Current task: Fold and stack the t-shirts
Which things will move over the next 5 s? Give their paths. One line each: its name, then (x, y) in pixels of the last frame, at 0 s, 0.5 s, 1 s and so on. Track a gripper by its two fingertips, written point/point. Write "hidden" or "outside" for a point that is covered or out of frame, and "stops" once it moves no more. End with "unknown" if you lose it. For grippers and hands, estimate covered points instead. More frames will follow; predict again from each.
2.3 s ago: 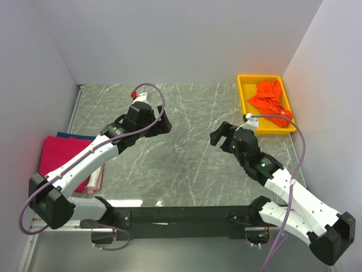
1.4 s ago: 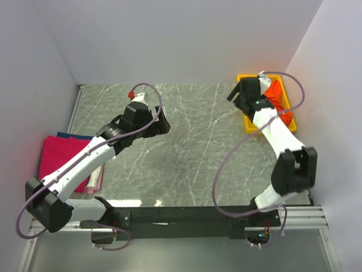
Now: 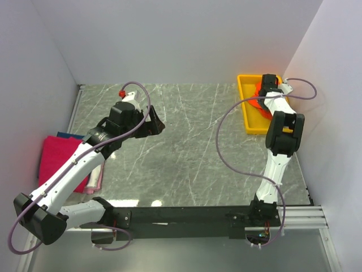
orange t-shirt: (268, 102) (250, 98) (220, 99) (191, 118) (191, 146) (191, 146) (191, 146) (191, 146) (193, 146) (197, 147) (204, 151)
robot's left gripper: (146, 129)/(164, 126) (147, 129)/(164, 126) (145, 128)/(162, 124) (140, 128)/(157, 121) (141, 151)/(151, 146) (144, 172)/(151, 168) (135, 166)/(141, 160) (138, 167)/(145, 161) (152, 177)/(159, 174) (158, 182)/(164, 180) (157, 170)/(167, 166)
robot's right gripper: (265, 107)/(265, 107) (260, 72)/(260, 72) (234, 24)/(234, 24) (219, 35)/(219, 35) (220, 108)/(232, 113) (175, 163)/(183, 162) (164, 172)/(171, 170) (169, 174)/(169, 174) (199, 156)/(199, 156) (239, 152)/(239, 152) (266, 130)/(266, 130)

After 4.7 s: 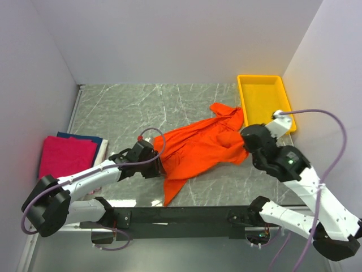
orange t-shirt: (200, 147) (208, 154) (196, 142) (189, 134) (189, 134) (189, 134) (189, 134) (189, 134) (189, 134) (183, 137) (177, 140)
robot's left gripper: (160, 175)/(166, 173) (159, 163)/(167, 159) (153, 133)/(153, 133) (142, 119)/(149, 113) (129, 155)/(133, 151) (136, 155)/(141, 150) (137, 154)/(143, 148) (138, 157)/(142, 153) (137, 153)/(137, 153) (111, 105)/(111, 105) (76, 70)/(76, 70)
robot's right gripper: (252, 138)/(252, 138) (268, 131)/(268, 131) (258, 133)/(258, 133) (232, 147)/(232, 147) (228, 148)/(228, 148) (227, 150)/(227, 150) (226, 150)/(226, 150) (226, 151)/(226, 151) (227, 151)/(227, 151) (245, 112)/(245, 112) (300, 84)/(300, 84)

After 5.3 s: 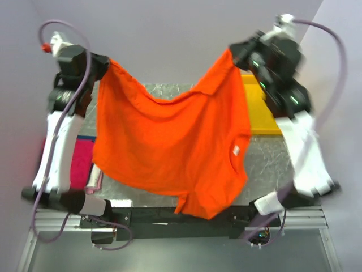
orange t-shirt: (174, 142) (178, 99) (181, 81) (180, 107) (180, 127) (181, 132) (182, 135) stops
robot's left gripper: (106, 57)/(106, 57) (96, 24)/(96, 24) (111, 88)/(111, 88) (119, 152)/(119, 152) (115, 158)/(115, 158) (115, 156)/(115, 156) (116, 156)/(116, 156) (117, 154)/(117, 154) stops
robot's right gripper: (231, 45)/(231, 45) (235, 16)/(235, 16) (232, 95)/(232, 95) (223, 160)/(223, 160) (230, 166)/(230, 166) (234, 171)/(234, 171) (230, 174)/(240, 182) (234, 165)/(240, 171) (237, 164)/(238, 165) (243, 166)/(243, 166) (238, 173)/(244, 181)

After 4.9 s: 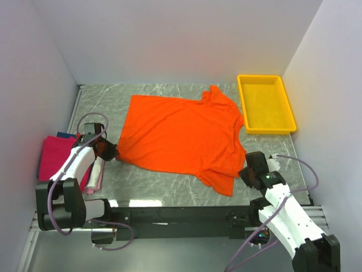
robot's right gripper: (240, 174)/(242, 177) (236, 173)/(240, 177) (209, 179)/(216, 180) (200, 182)/(205, 180) (201, 183)/(206, 181) (205, 184)/(205, 184) (193, 188)/(193, 188) (201, 185)/(208, 186) (220, 201)/(226, 205) (221, 198)/(223, 199) (227, 189)/(227, 189)

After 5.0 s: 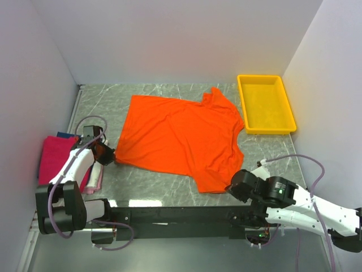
orange t-shirt: (183, 138) (183, 134) (183, 130) (183, 129) stops
robot's left gripper: (114, 159)/(114, 159) (110, 148)/(110, 148) (113, 133)/(113, 133) (119, 128)/(119, 128) (122, 129)/(122, 129) stops
robot's right gripper: (227, 189)/(227, 189) (233, 173)/(233, 173) (232, 153)/(232, 153) (235, 145)/(235, 145) (235, 144)/(235, 144) (236, 142)/(236, 142) (236, 140)/(236, 140) (235, 139)/(235, 139) (233, 134)/(233, 134) (231, 129)/(231, 129) (230, 127)/(230, 127)

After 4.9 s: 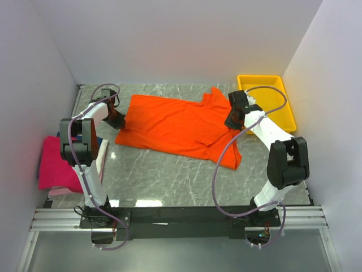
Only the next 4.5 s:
robot's left gripper: (124, 127)/(124, 127) (124, 126)/(124, 126) (124, 127)/(124, 127) (124, 126)/(125, 125) (118, 128)/(127, 116) (116, 129)/(125, 117) (116, 130)/(125, 118) (118, 131)/(126, 120) stops
robot's right gripper: (230, 127)/(230, 127) (232, 125)/(232, 125) (233, 124)/(233, 124) (231, 129)/(231, 129) (226, 128)/(231, 131) (211, 140)/(216, 143) (210, 135)/(210, 135) (203, 123)/(208, 125) (215, 123)/(215, 123) (213, 141)/(213, 141)

